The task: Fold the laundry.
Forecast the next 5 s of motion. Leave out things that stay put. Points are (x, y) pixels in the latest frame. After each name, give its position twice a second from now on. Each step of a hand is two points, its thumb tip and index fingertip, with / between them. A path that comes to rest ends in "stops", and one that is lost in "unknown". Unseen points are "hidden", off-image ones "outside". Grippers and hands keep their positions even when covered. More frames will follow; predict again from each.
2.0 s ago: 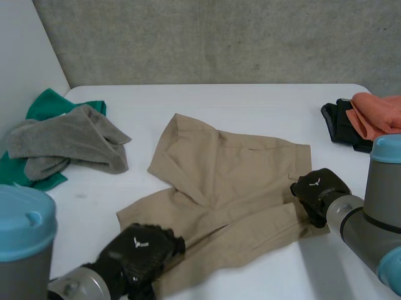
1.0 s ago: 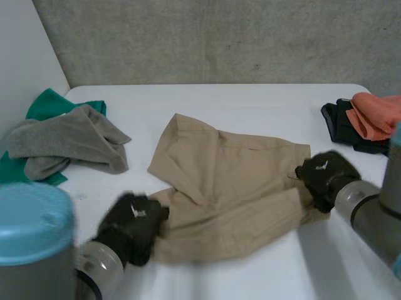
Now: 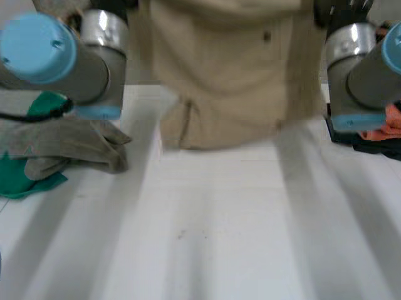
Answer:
khaki shorts: (231, 66) (224, 126) (217, 187) (216, 204) (215, 210) (214, 211) (212, 209) (210, 206) (210, 206) (210, 205) (217, 179)
left robot hand: (133, 6)/(139, 0) (137, 127)/(147, 116) (142, 248)/(155, 233) (158, 230)/(172, 213) (178, 178)/(190, 159) (167, 164)/(174, 153) (142, 172)/(150, 155) (140, 214)/(152, 178) (159, 299)/(171, 289) (157, 291)/(169, 270) (160, 192)/(170, 173)
right robot hand: (320, 24)/(315, 9) (316, 115)/(306, 99) (312, 206)/(298, 189) (311, 227)/(296, 212) (311, 232)/(296, 217) (311, 232)/(296, 218) (308, 227)/(294, 212) (299, 208)/(288, 190) (293, 204)/(282, 186) (292, 207)/(281, 189) (299, 169)/(291, 150)

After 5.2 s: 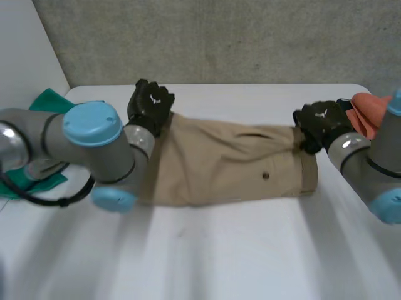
khaki shorts: (222, 161) (222, 157) (222, 154) (242, 158) (256, 169) (232, 170) (231, 174) (229, 174) (228, 171) stops
left robot hand: (161, 130)/(170, 112) (162, 141)/(175, 107) (164, 152)/(179, 102) (164, 160)/(181, 99) (160, 144)/(176, 79) (176, 106)/(190, 39) (200, 188)/(215, 142) (219, 153)/(261, 83) (223, 144)/(275, 67) (221, 148)/(274, 71) (219, 151)/(272, 75)
right robot hand: (303, 145)/(297, 124) (301, 154)/(296, 136) (298, 164)/(295, 148) (322, 165)/(317, 148) (301, 169)/(280, 140) (247, 136)/(238, 75) (254, 184)/(246, 142) (255, 196)/(240, 141) (247, 194)/(235, 143) (240, 189)/(231, 147) (241, 196)/(231, 153)

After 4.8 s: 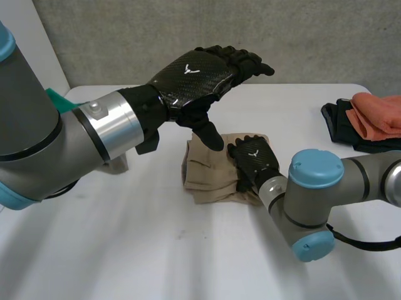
khaki shorts: (227, 169) (228, 171) (226, 167) (268, 100) (359, 75) (379, 97) (377, 104) stops
grey towel: (70, 142) (70, 142) (70, 142) (70, 142) (70, 142) (70, 142) (70, 142) (70, 142) (90, 150) (191, 186) (232, 200)
left robot hand: (220, 149)/(273, 73) (219, 154)/(271, 78) (219, 154)/(271, 78) (210, 142)/(261, 64) (207, 138)/(258, 58) (207, 137)/(256, 57) (201, 119)/(244, 37) (149, 92)/(165, 28) (87, 154)/(103, 134) (165, 156)/(196, 108) (155, 182)/(182, 121)
right robot hand: (239, 189)/(229, 149) (243, 206)/(233, 158) (242, 185)/(234, 149) (286, 109)/(278, 80) outside outside outside outside (286, 198)/(261, 145) (313, 180)/(298, 125) (314, 215)/(289, 159)

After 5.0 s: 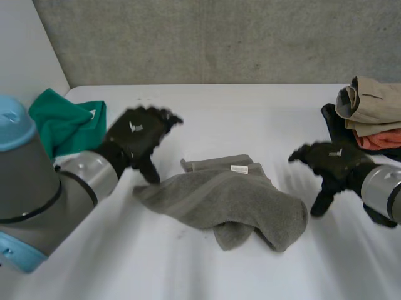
grey towel: (232, 200) (236, 175) (247, 112) (224, 127) (201, 141) (199, 134) (213, 114) (196, 109) (199, 160) (200, 173) (201, 173)
left robot hand: (155, 182)/(182, 121) (180, 184)/(194, 155) (182, 100)/(189, 74) (161, 93)/(168, 71) (141, 87)/(147, 67) (128, 77)/(134, 60) (121, 64)/(126, 51) (105, 103)/(110, 91) (124, 145)/(130, 114) (88, 212)/(106, 172) (82, 216)/(101, 182)
right robot hand: (314, 215)/(289, 159) (295, 188)/(278, 149) (300, 67)/(283, 41) (296, 111)/(284, 88) (292, 154)/(284, 136) (305, 132)/(299, 115) (329, 67)/(322, 48) (327, 103)/(318, 84) (309, 170)/(300, 153) (303, 183)/(296, 167) (302, 186)/(295, 170)

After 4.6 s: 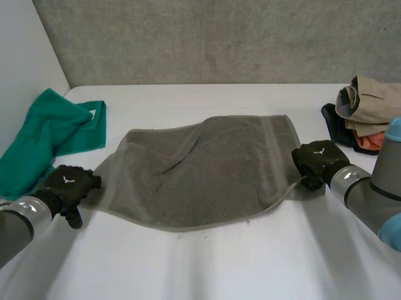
grey towel: (200, 173) (201, 173) (202, 172) (202, 172) (202, 171) (202, 171) (202, 171) (202, 171) (203, 170) (218, 164) (229, 162)
left robot hand: (78, 226)/(99, 186) (83, 214)/(102, 181) (89, 201)/(104, 177) (90, 197)/(104, 174) (91, 190)/(104, 167) (93, 181)/(105, 157) (89, 196)/(104, 171) (91, 195)/(106, 170) (96, 184)/(108, 163) (85, 177)/(95, 162) (83, 162)/(92, 148)
right robot hand: (303, 182)/(296, 166) (302, 187)/(294, 171) (301, 192)/(293, 176) (300, 195)/(292, 179) (299, 196)/(291, 180) (298, 197)/(289, 181) (295, 199)/(287, 183) (295, 201)/(287, 185) (295, 201)/(286, 185) (345, 179)/(331, 160) (372, 150)/(357, 130)

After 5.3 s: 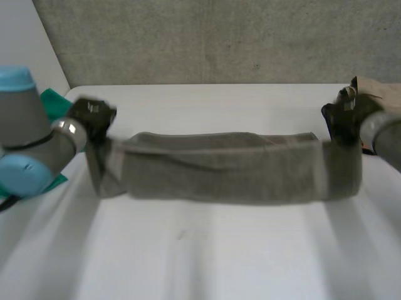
grey towel: (226, 167) (172, 97) (145, 99) (110, 102) (106, 128) (120, 119) (132, 114) (156, 135) (180, 155) (197, 166) (226, 203)
left robot hand: (102, 140)/(111, 126) (81, 13)/(90, 2) (94, 34)/(101, 16) outside outside outside outside outside (76, 26)/(88, 9) (64, 66)/(70, 47) (101, 133)/(108, 117)
right robot hand: (337, 141)/(328, 124) (373, 5)/(367, 0) (267, 136)/(246, 86) (228, 147)/(208, 117) (226, 157)/(211, 135) (224, 178)/(205, 146) (241, 133)/(236, 115) (235, 160)/(230, 137) (228, 186)/(224, 159) (283, 174)/(273, 153) (276, 216)/(261, 196)

